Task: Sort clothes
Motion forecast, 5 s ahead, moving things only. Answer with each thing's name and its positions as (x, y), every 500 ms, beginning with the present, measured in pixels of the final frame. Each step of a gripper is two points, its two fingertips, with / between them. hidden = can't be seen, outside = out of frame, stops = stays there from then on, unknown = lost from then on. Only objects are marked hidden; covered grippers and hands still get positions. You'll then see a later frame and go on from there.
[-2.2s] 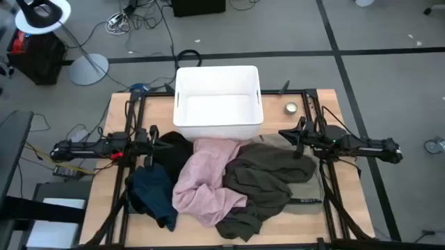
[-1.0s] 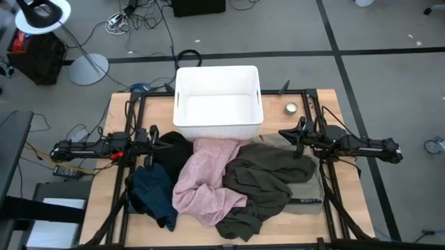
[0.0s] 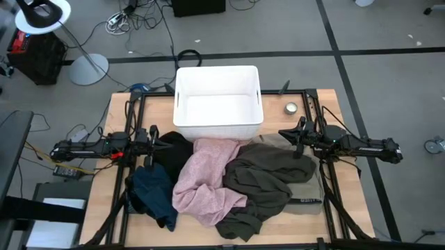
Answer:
robot's left gripper: (174, 147)/(174, 147) (174, 147)/(174, 147) (173, 146)/(173, 146) (173, 146)/(173, 146) (149, 142)/(149, 142) (143, 144)/(143, 144) (152, 151)/(152, 151) (156, 172)/(156, 172) (145, 183)/(145, 183) (144, 181)/(144, 184) (145, 184)/(143, 194)

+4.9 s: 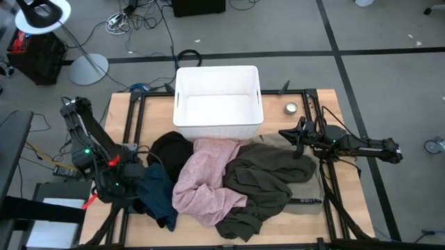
navy blue garment: (155, 194) (155, 194) (155, 194) (155, 195) (156, 195) (161, 184) (166, 173) (178, 147) (193, 111) (205, 96) (213, 103)
robot's left gripper: (145, 181)/(144, 191) (146, 195)/(142, 205) (157, 199)/(152, 207) (160, 201)/(159, 205) (158, 199)/(158, 199) (158, 180)/(158, 180) (166, 153)/(166, 153) (171, 114)/(171, 114) (182, 79)/(182, 79) (205, 63)/(205, 63) (209, 83)/(209, 83)

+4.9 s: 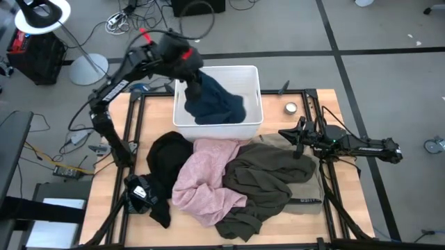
navy blue garment: (213, 101) (211, 112) stops
robot's left gripper: (207, 78)/(207, 78) (214, 98)/(214, 98) (213, 103)/(213, 103) (213, 105)/(216, 107) (217, 95)/(220, 98) (203, 90)/(205, 95) (177, 121)/(178, 126) (169, 148)/(170, 154) (158, 174)/(160, 179) (156, 188)/(159, 192) (157, 187)/(160, 190)

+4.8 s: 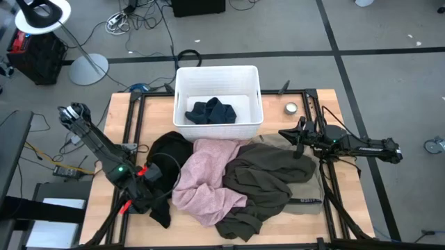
black garment with white label: (147, 199) (147, 199) (148, 199) (149, 203) (151, 204) (152, 203) (152, 204) (152, 206) (154, 186) (162, 166) (182, 138)
robot's left gripper: (157, 188)/(160, 192) (161, 194)/(164, 197) (159, 190)/(164, 196) (160, 198)/(160, 199) (155, 195)/(155, 195) (156, 194)/(156, 194) (157, 196)/(157, 196) (156, 195)/(156, 195) (154, 173)/(154, 173) (165, 151)/(165, 151) (181, 120)/(181, 120)

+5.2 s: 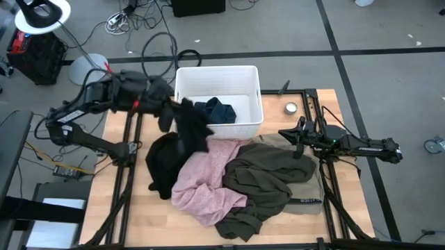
black garment with white label: (192, 126) (201, 117) (210, 109) (216, 106) (220, 112) stops
robot's left gripper: (188, 108)/(188, 108) (208, 71)/(208, 71) (213, 68)/(213, 68) (218, 89)/(218, 89) (220, 104)/(220, 104) (218, 114)/(218, 114) (218, 113)/(221, 116) (218, 112)/(222, 115) (224, 101)/(227, 105) (228, 97)/(231, 102) (218, 91)/(222, 97)

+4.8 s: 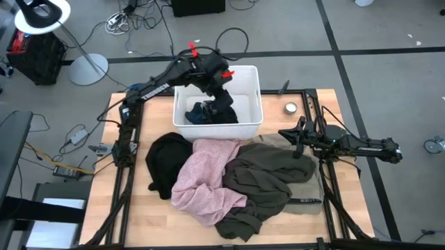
robot's left gripper: (225, 93)/(228, 98) (202, 99)/(205, 105) (183, 111)/(184, 119) (174, 140)/(176, 148) (169, 157)/(171, 163) (165, 160)/(166, 166) (166, 156)/(167, 162) (172, 158)/(173, 164) (172, 162)/(174, 167) (174, 168)/(174, 168) (170, 170)/(170, 170)

